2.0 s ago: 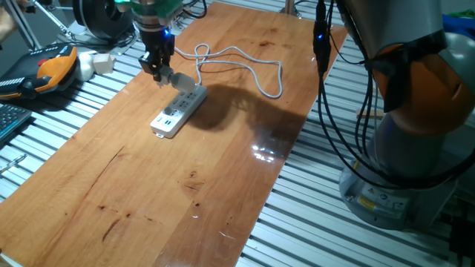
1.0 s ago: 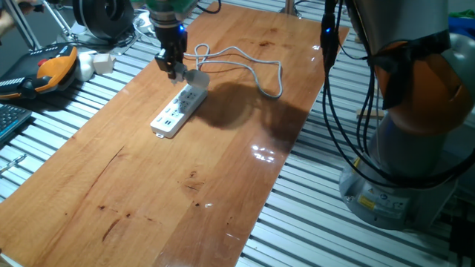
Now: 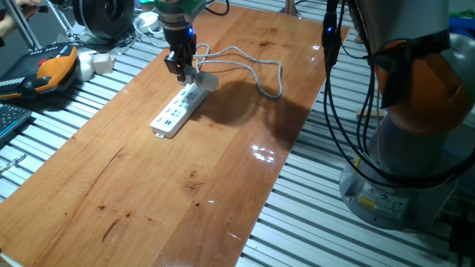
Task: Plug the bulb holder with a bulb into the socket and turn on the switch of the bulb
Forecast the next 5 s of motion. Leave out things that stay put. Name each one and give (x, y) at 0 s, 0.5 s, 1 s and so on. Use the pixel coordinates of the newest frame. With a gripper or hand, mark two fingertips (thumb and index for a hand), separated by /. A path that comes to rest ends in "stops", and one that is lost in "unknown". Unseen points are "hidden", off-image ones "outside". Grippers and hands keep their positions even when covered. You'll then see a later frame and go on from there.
gripper: (181, 79)/(188, 71) (182, 79)/(189, 71) (184, 80)/(191, 72) (185, 82)/(192, 74) (185, 85)/(193, 77) stops

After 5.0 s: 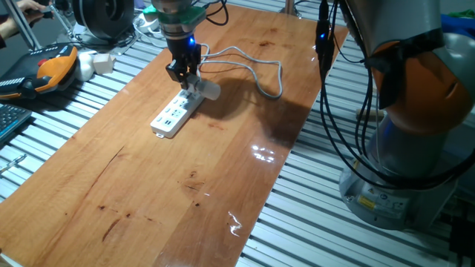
gripper: (185, 87)/(193, 80) (185, 88)/(192, 81) (184, 89)/(192, 82) (184, 90)/(192, 82) (184, 91)/(192, 83) (184, 91)/(192, 84) (185, 92)/(192, 84) (184, 92)/(192, 84) (182, 93)/(195, 81) (175, 86)/(192, 71) (172, 80)/(185, 68)

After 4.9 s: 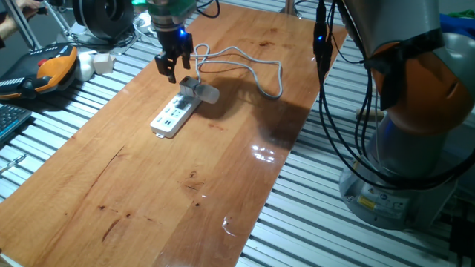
operator's hand: (33, 11)/(40, 5) (32, 10)/(38, 4) (32, 10)/(38, 4) (33, 10)/(39, 4) (35, 13)/(42, 7) (36, 15)/(43, 10) (37, 18)/(44, 12) stops
gripper: (172, 81)/(185, 68) (173, 78)/(181, 69) (176, 75)/(179, 73) (177, 75)/(177, 75) (177, 79)/(177, 79) (178, 84)/(178, 84) (179, 86)/(179, 86) (179, 88)/(179, 88) stops

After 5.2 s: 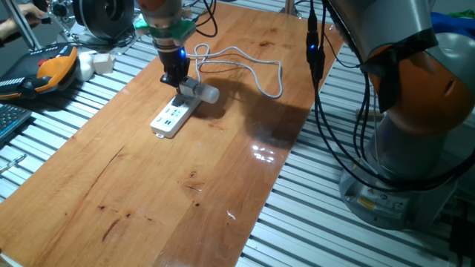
operator's hand: (39, 20)/(45, 15) (39, 20)/(46, 15) (39, 20)/(46, 16) (37, 18)/(44, 13) (35, 14)/(42, 10) (32, 11)/(39, 6) (32, 10)/(39, 5) (34, 11)/(41, 5) stops
gripper: (180, 91)/(180, 91) (180, 92)/(180, 92) (180, 93)/(180, 93) (180, 92)/(180, 92) (175, 82)/(175, 82) (173, 68)/(173, 68) (180, 70)/(180, 70) (182, 72)/(182, 72) stops

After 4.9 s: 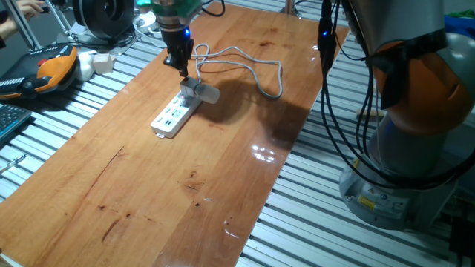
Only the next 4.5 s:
gripper: (183, 75)/(183, 75) (183, 75)/(183, 75) (184, 76)/(184, 76) (184, 76)/(184, 76) (183, 74)/(183, 74) (181, 70)/(181, 70) (176, 67)/(176, 67) (178, 66)/(178, 66) (181, 65)/(181, 65) (183, 72)/(183, 72)

